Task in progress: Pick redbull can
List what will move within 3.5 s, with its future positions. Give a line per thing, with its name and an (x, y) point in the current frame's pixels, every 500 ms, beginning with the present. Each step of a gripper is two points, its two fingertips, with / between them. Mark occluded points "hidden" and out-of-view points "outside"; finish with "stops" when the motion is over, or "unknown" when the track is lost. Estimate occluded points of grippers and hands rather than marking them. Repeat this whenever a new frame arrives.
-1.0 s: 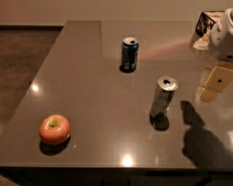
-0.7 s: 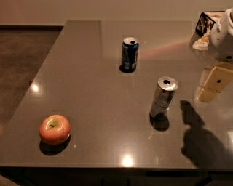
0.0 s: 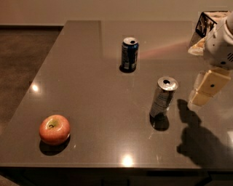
silver Red Bull can: (163, 98) (163, 98) (163, 98) (163, 98) (162, 97) (158, 90) (150, 80) (144, 74)
robot gripper: (192, 108)/(189, 51) (183, 112)/(179, 57) (173, 116)/(170, 62) (163, 116)/(162, 70) (154, 106)/(154, 81) (150, 96)/(150, 74) (142, 84)/(140, 64) (137, 78)/(134, 57)

